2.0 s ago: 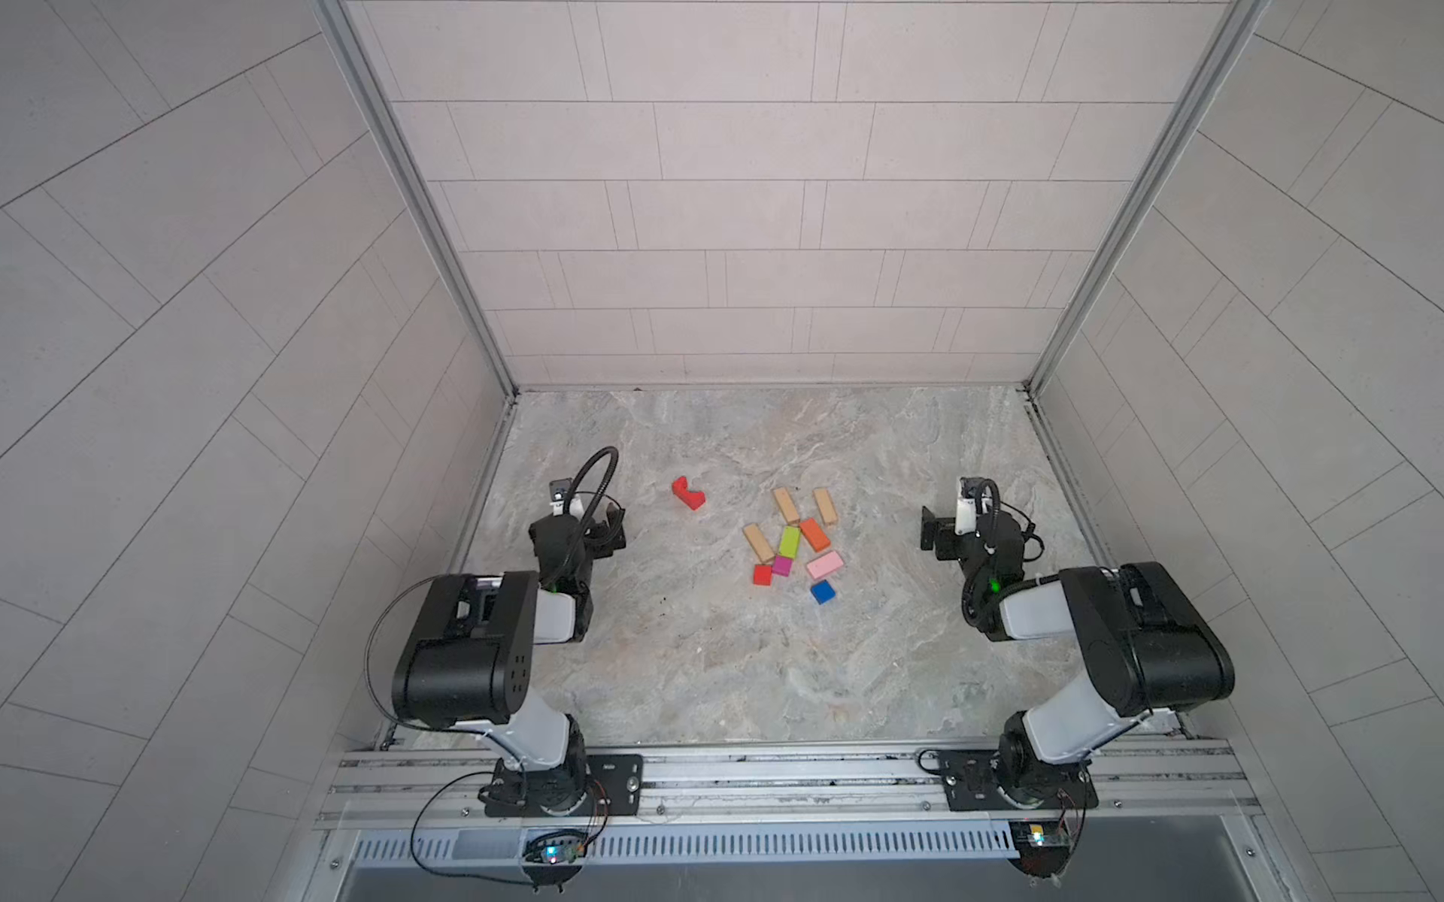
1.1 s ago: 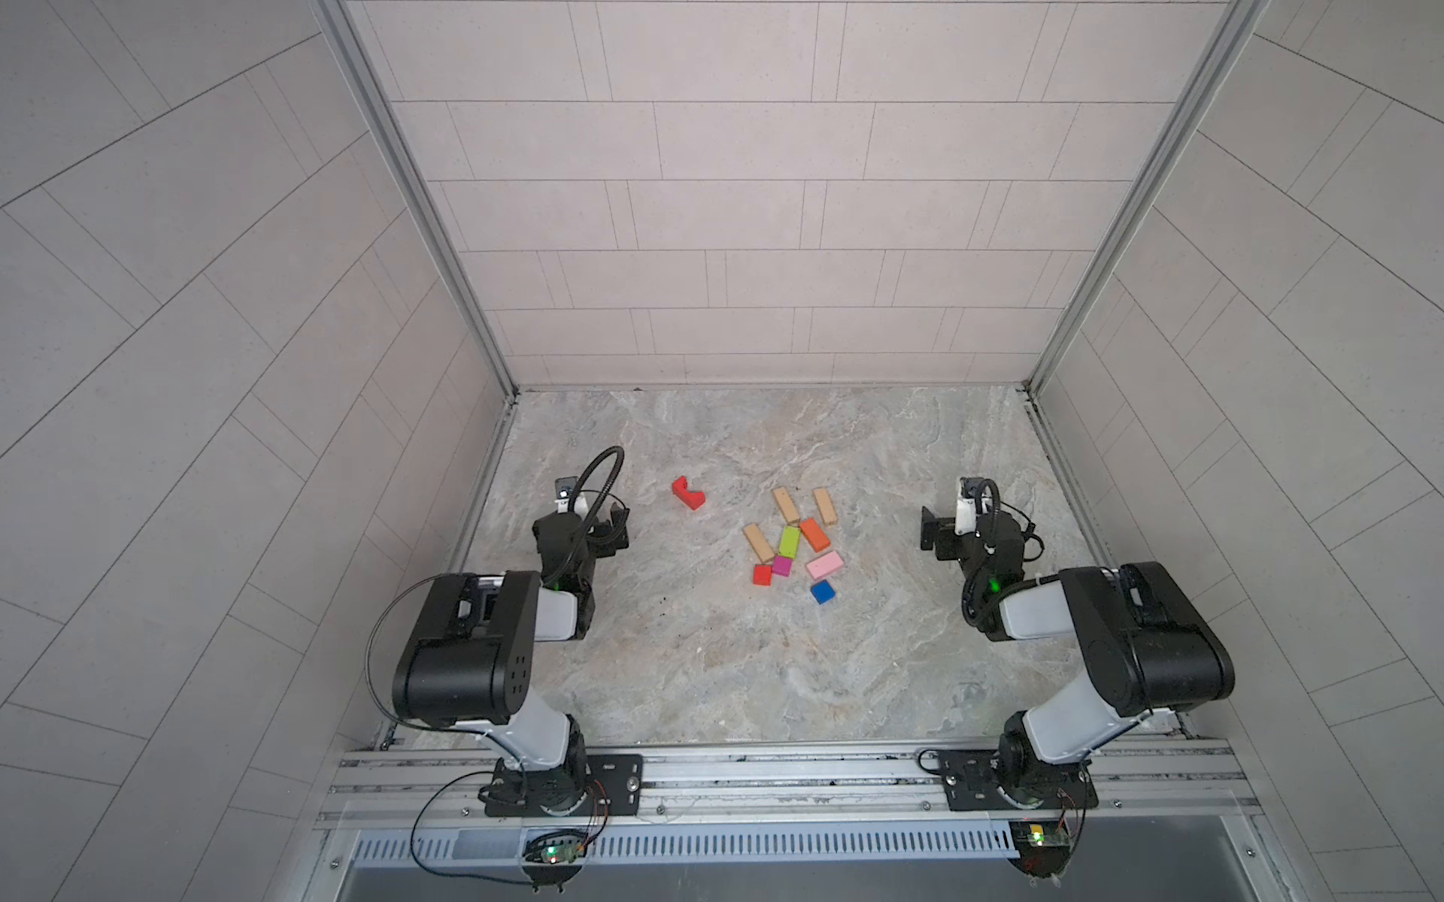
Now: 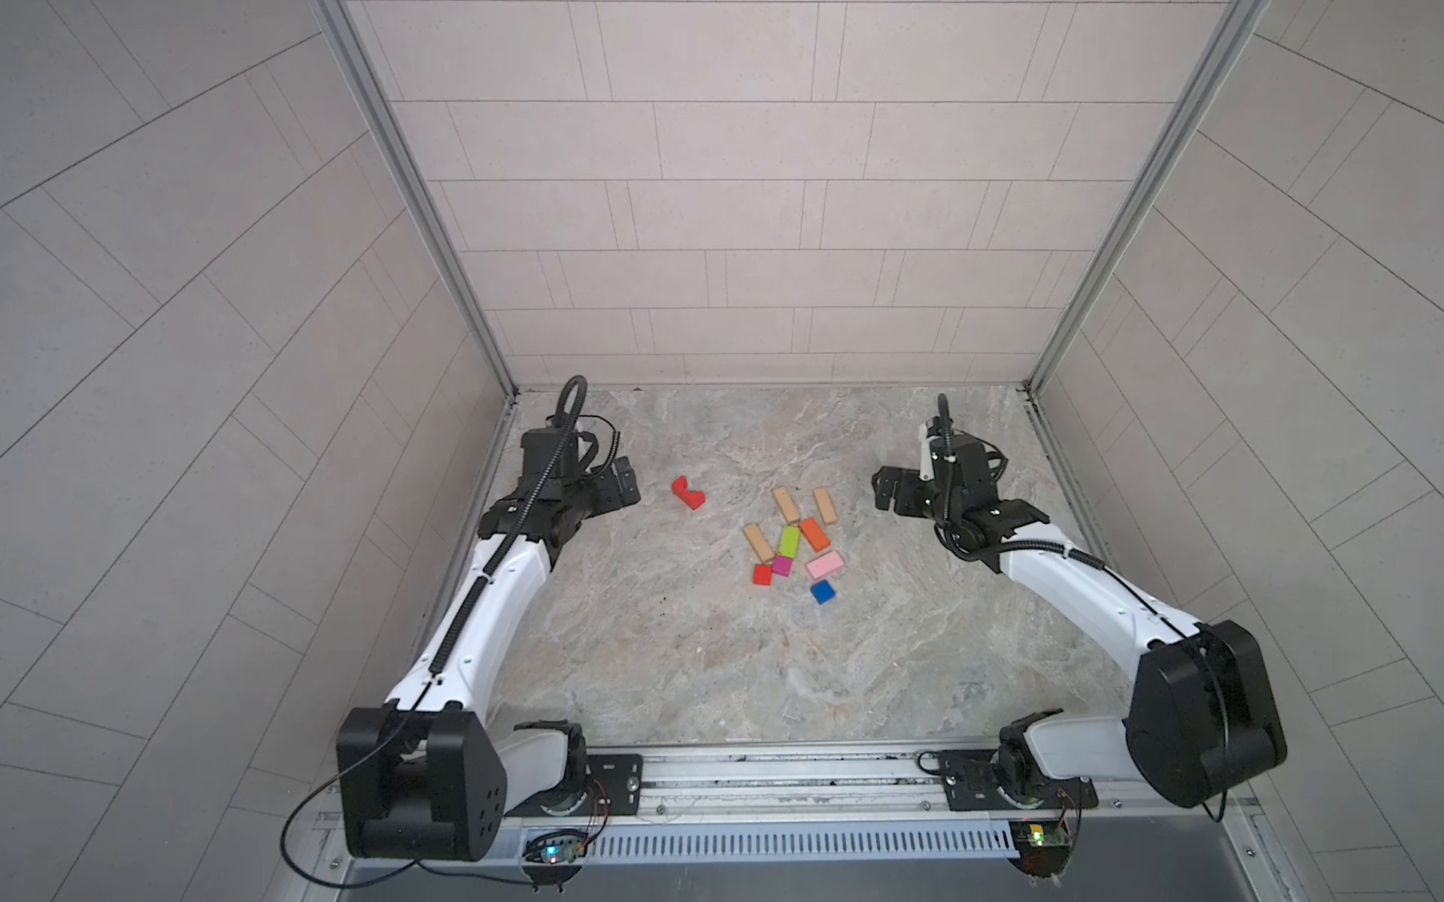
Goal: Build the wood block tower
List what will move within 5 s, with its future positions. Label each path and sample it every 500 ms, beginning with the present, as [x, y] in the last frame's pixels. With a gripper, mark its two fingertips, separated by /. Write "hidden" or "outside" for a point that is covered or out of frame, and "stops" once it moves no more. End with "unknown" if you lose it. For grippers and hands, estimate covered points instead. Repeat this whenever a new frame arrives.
left gripper: [627, 462]/[627, 462] [688, 525]/[688, 525] [715, 534]/[715, 534] [713, 534]/[713, 534] [713, 534]/[713, 534] [711, 534]/[711, 534] stops
right gripper: [875, 476]/[875, 476] [835, 501]/[837, 492] [815, 514]/[819, 496] [818, 514]/[825, 494] [822, 514]/[828, 496] [842, 510]/[848, 496] [839, 510]/[846, 496] [812, 501]/[824, 492] [816, 504]/[827, 495] [824, 512]/[834, 502] [843, 528]/[847, 515]

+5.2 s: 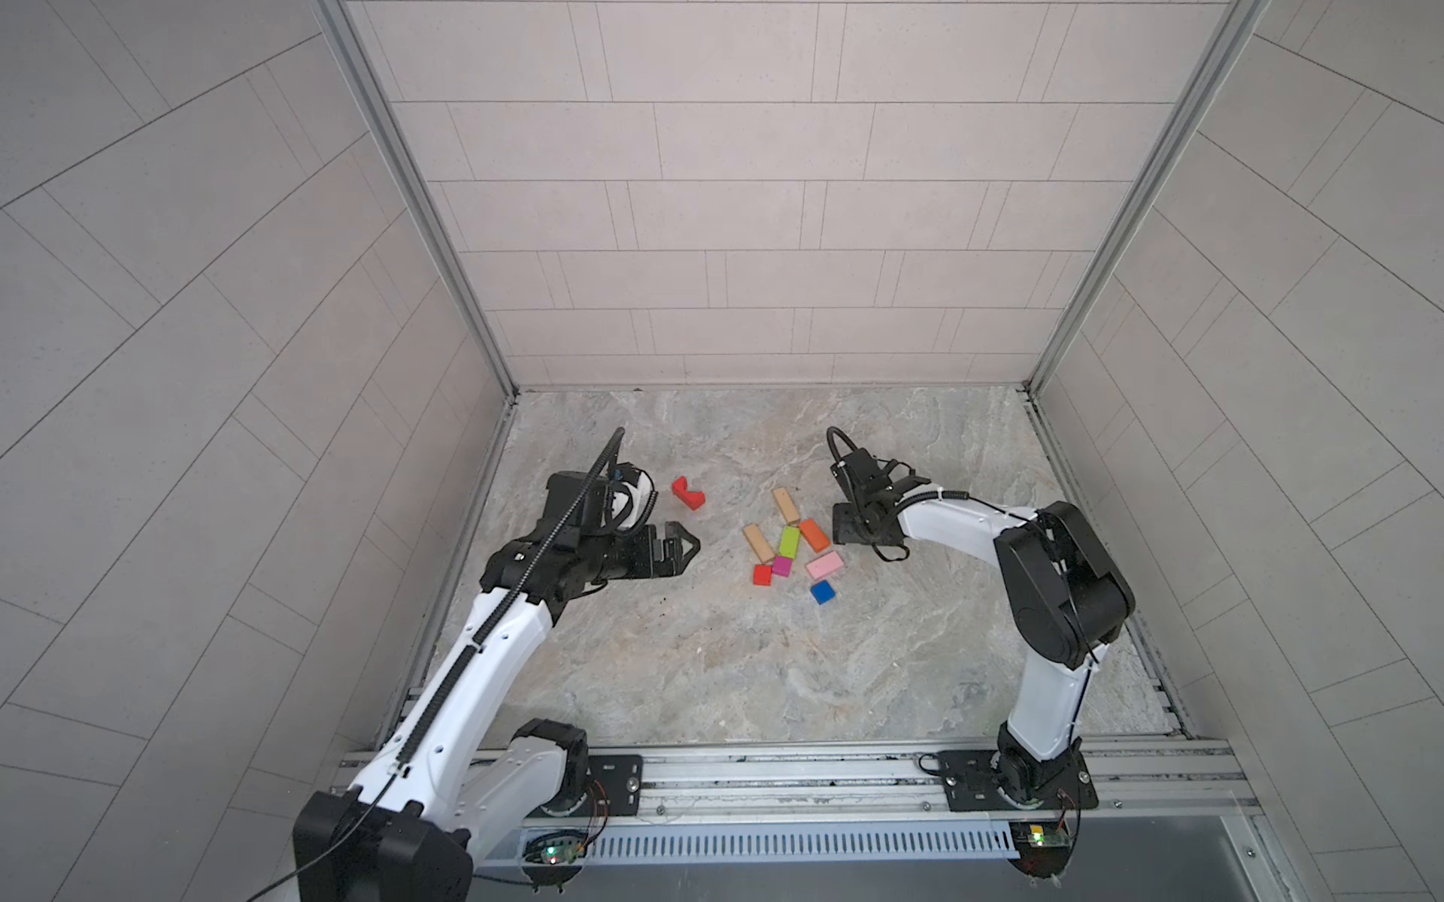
right gripper: [851, 534]/[853, 521] [855, 541]/[857, 528] [860, 539]/[860, 525] [855, 541]/[855, 523] [850, 534]/[850, 514] [807, 502]/[805, 481] [782, 499]/[789, 479] [776, 503]/[789, 486] [774, 505]/[790, 492] [776, 503]/[788, 493] [785, 498]/[794, 487]

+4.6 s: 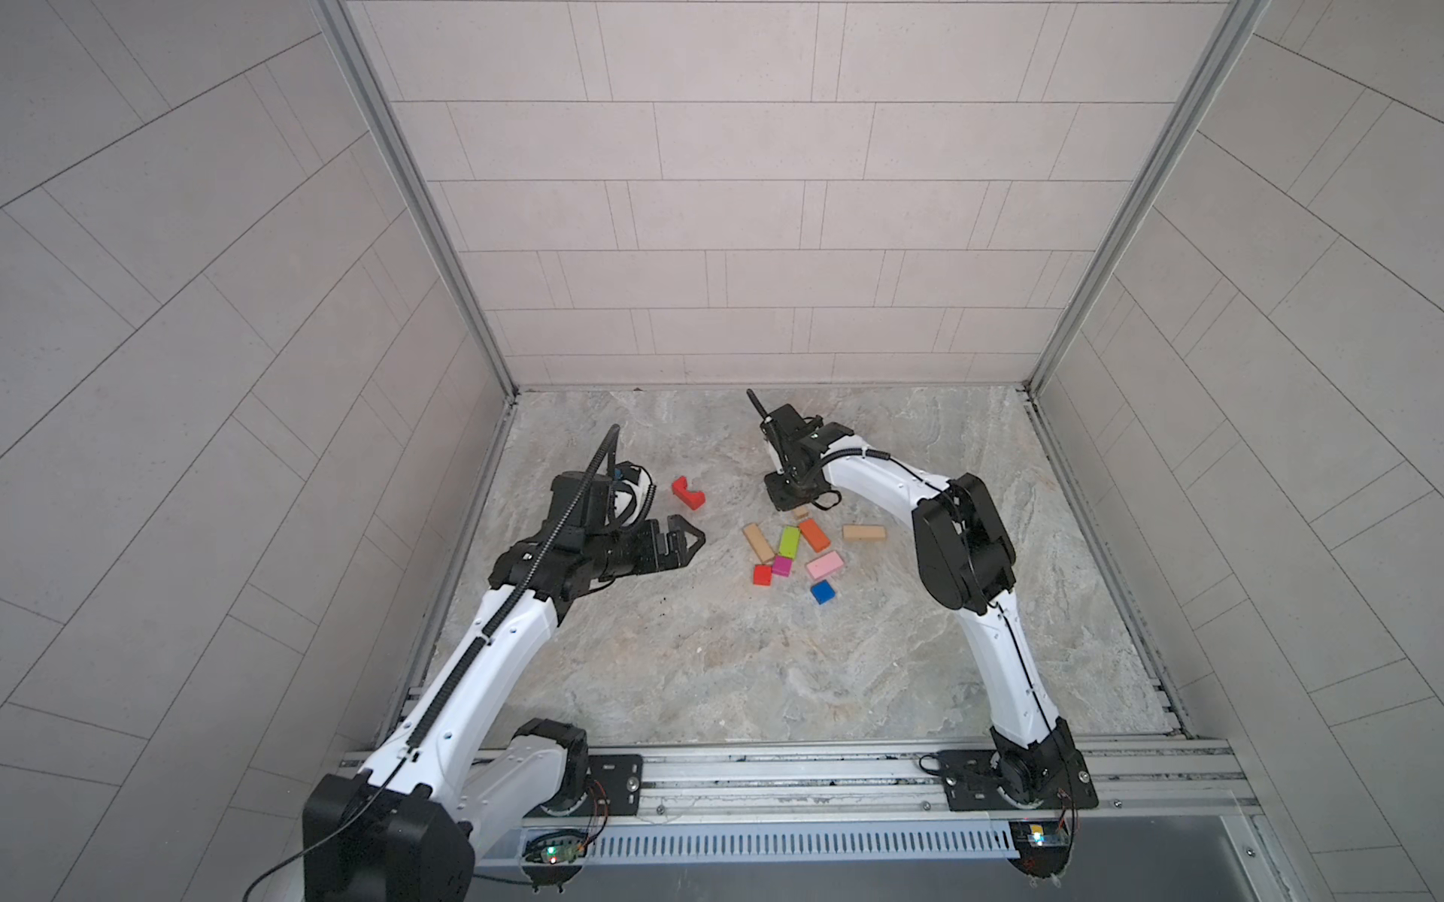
plain wood block: [785, 503] [801, 498] hidden hidden hidden hidden hidden hidden [878, 584] hidden hidden
right gripper: [776, 503]/[787, 494] [786, 499]/[795, 487] [791, 500]/[800, 489] [799, 498]/[809, 487] [830, 509]/[839, 498] [873, 554]/[883, 544] [876, 583]/[888, 574] [869, 584]/[882, 574] [860, 580]/[874, 566] [839, 578]/[850, 560] [825, 575]/[833, 555]

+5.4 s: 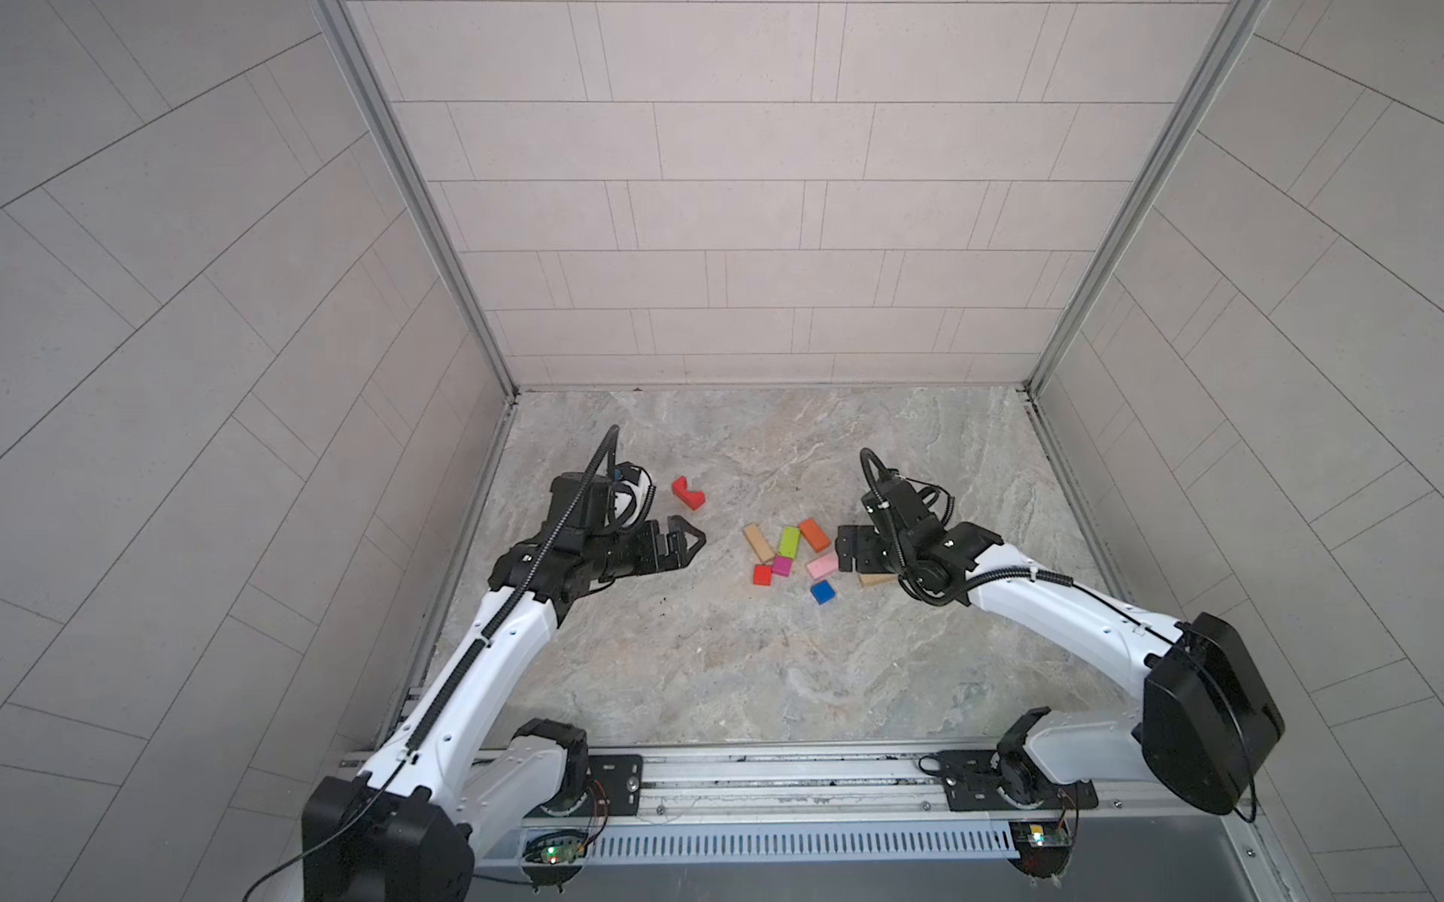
right gripper: [842, 557]/[842, 537] [863, 569]/[861, 556] [868, 575]/[865, 563] [870, 577]/[868, 565] [863, 563]/[863, 550] [858, 553]/[859, 539] stops

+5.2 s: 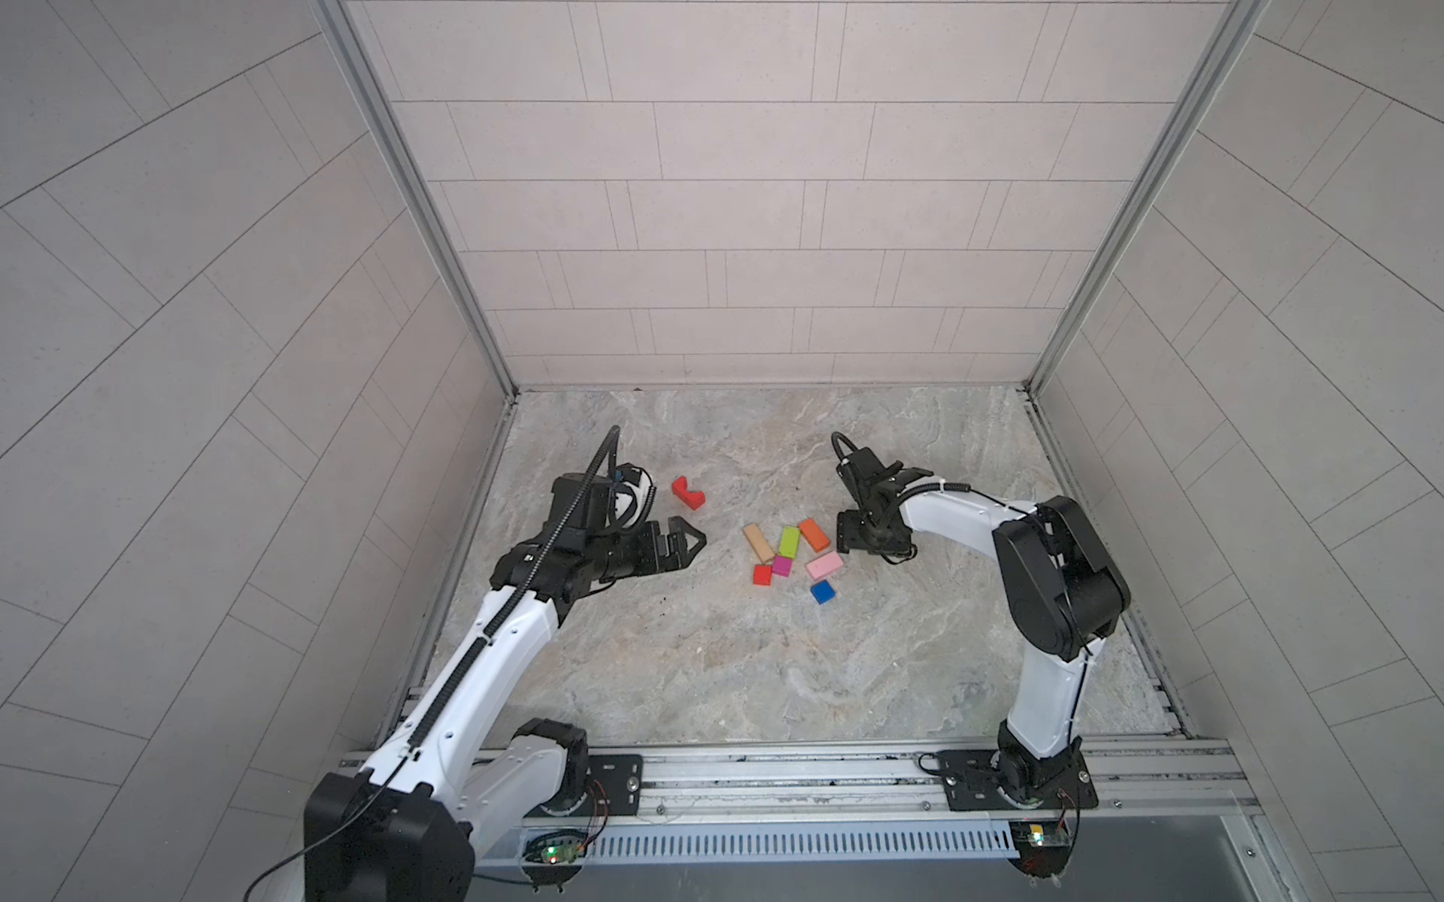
left gripper: [706, 539]/[706, 539] [707, 539]/[707, 539] [712, 537]/[712, 538] [731, 530]/[731, 534] [751, 516]/[742, 539] [763, 530]/[742, 548] [767, 533]/[745, 550] [764, 535]/[749, 547] [762, 541]/[756, 549] [759, 550]/[767, 556] [803, 565]/[814, 573]
right gripper: [855, 548]/[855, 532] [852, 547]/[852, 525] [849, 540]/[849, 518] [855, 525]/[855, 503] [855, 548]/[855, 525] [857, 557]/[857, 534] [858, 557]/[858, 534] [859, 555]/[859, 533] [870, 551]/[871, 529] [897, 543]/[900, 522] [927, 539]/[934, 519]

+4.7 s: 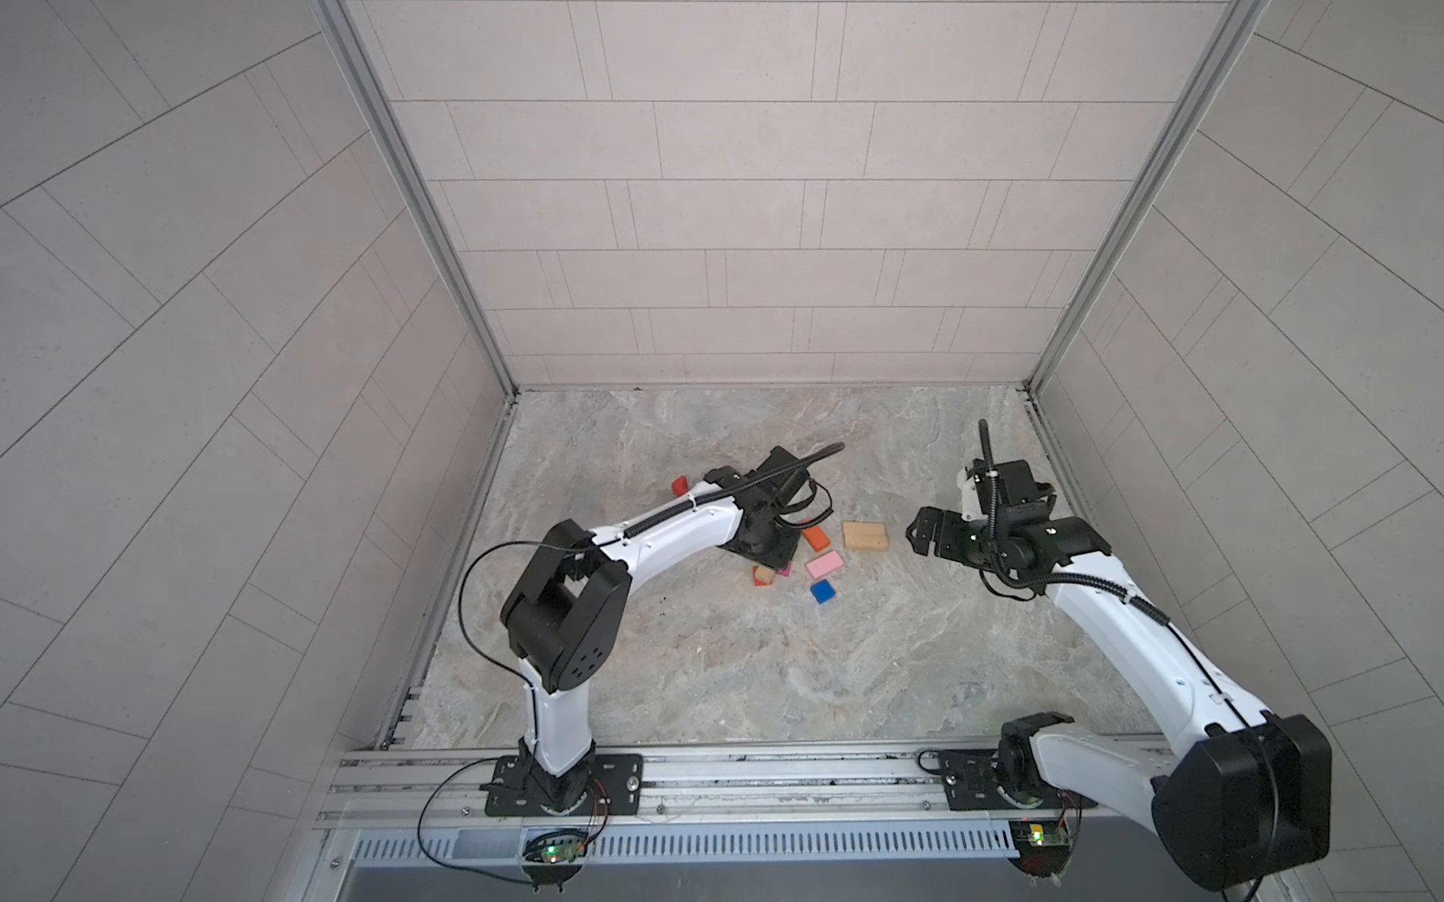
plain wood block: [765, 557] hidden hidden hidden hidden hidden [869, 607] hidden hidden hidden hidden
left gripper: [758, 555]/[772, 559] [840, 574]/[848, 586] [873, 594]/[878, 608] [868, 597]/[873, 614] [855, 588]/[861, 605] [839, 573]/[846, 588] [820, 556]/[829, 570] [768, 533]/[773, 547] [726, 525]/[729, 535] stops
right gripper: [909, 539]/[914, 519] [943, 541]/[952, 521] [967, 567]/[976, 547] [971, 572]/[980, 551] [952, 576]/[960, 557] [922, 581]/[928, 563] [890, 588]/[895, 570] [863, 605]/[862, 585] [849, 617]/[845, 596] stops

